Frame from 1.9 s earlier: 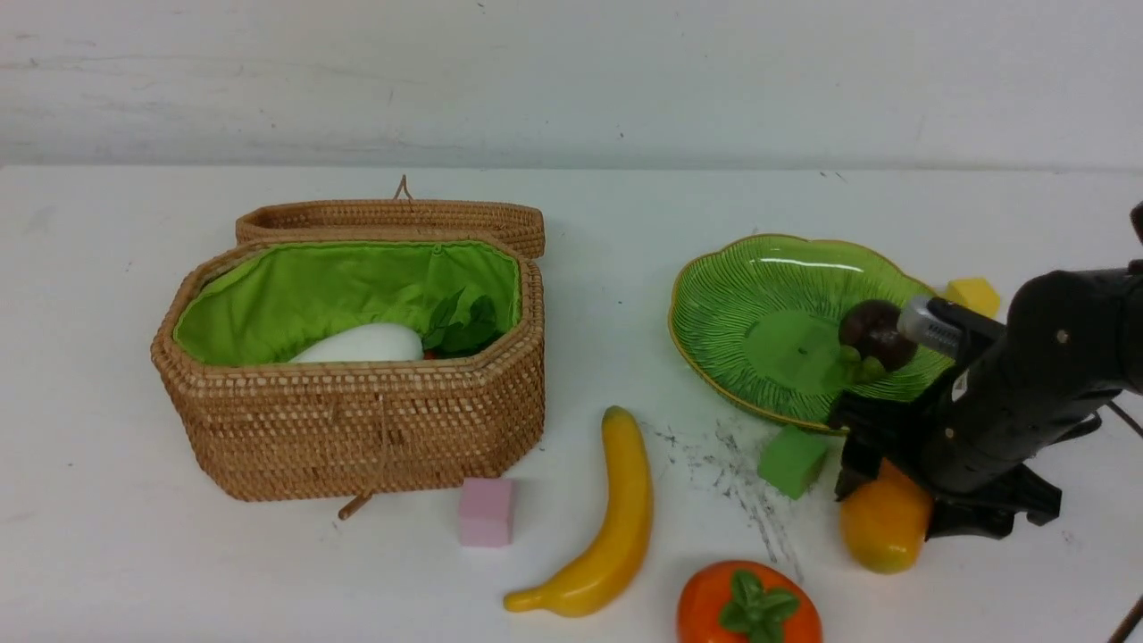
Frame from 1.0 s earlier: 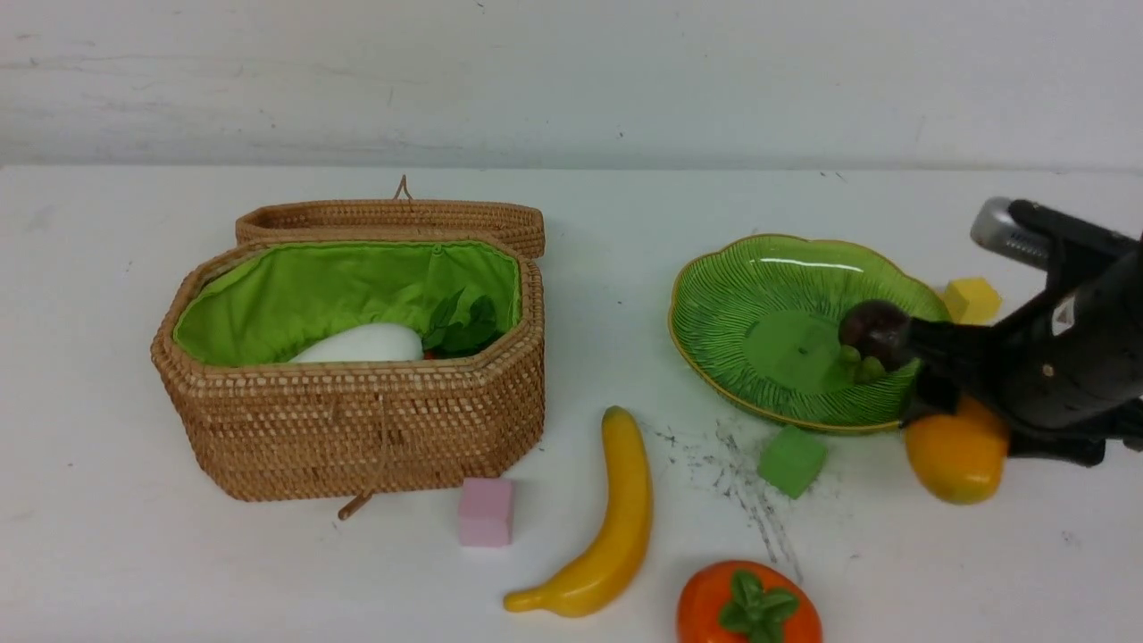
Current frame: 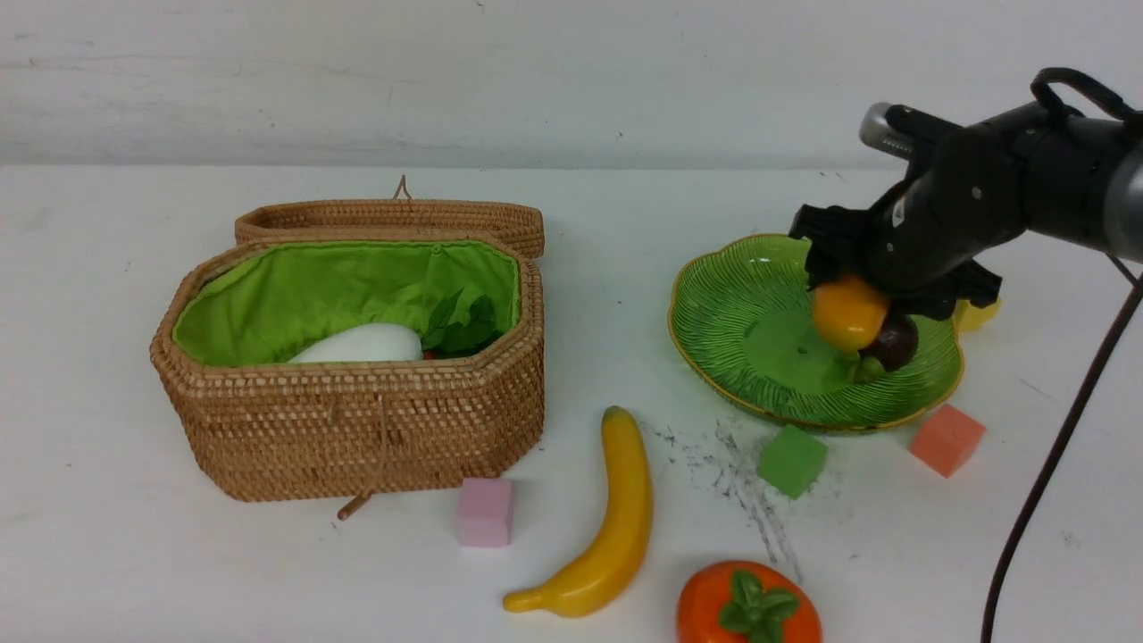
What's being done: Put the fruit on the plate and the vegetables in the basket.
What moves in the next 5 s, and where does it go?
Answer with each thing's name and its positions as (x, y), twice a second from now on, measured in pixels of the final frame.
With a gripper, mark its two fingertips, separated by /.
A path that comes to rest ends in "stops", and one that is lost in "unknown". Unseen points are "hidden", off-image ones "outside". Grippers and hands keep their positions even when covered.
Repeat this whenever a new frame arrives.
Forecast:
orange-yellow mango: (850, 309) (767, 334) (759, 334) (752, 334) (751, 336) (751, 336) (750, 334) (749, 334) (747, 334) (742, 336) hidden
red-orange persimmon: (748, 611) (748, 611) (748, 611) (748, 611) (748, 611) (729, 608) (710, 607) (773, 532) (845, 405) (845, 380) (861, 384)
robot's right gripper: (813, 276)/(880, 299) (815, 291)/(897, 317) (914, 270)/(1008, 275) (881, 512)/(972, 530) (763, 544)/(843, 551) (727, 572)/(814, 544) (642, 614)/(725, 603) (729, 613)/(804, 584) (808, 284)/(882, 286) (792, 329)/(875, 332) (698, 382)/(783, 383)

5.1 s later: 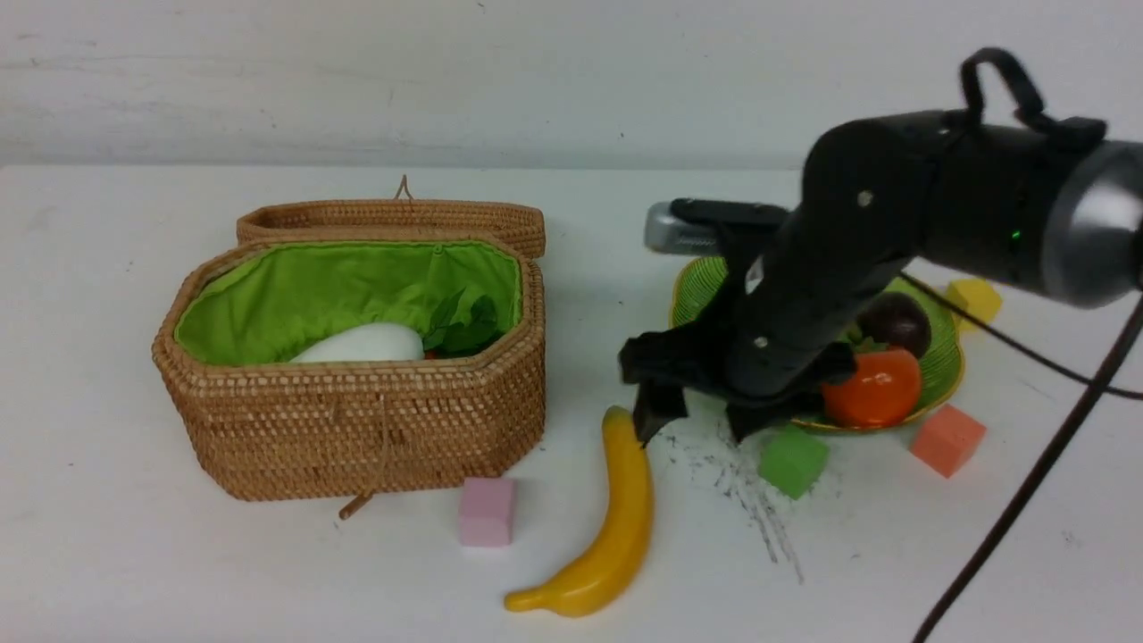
yellow banana: (609, 529) (621, 541) (763, 339) (863, 201) (812, 301) (802, 322) stops
robot's right gripper: (643, 425)/(730, 422) (592, 506)/(653, 506) (693, 245)/(737, 228) (826, 211)/(865, 204) (798, 249)/(847, 244) (823, 215)/(892, 210) (1080, 191)/(1095, 190) outside outside outside outside

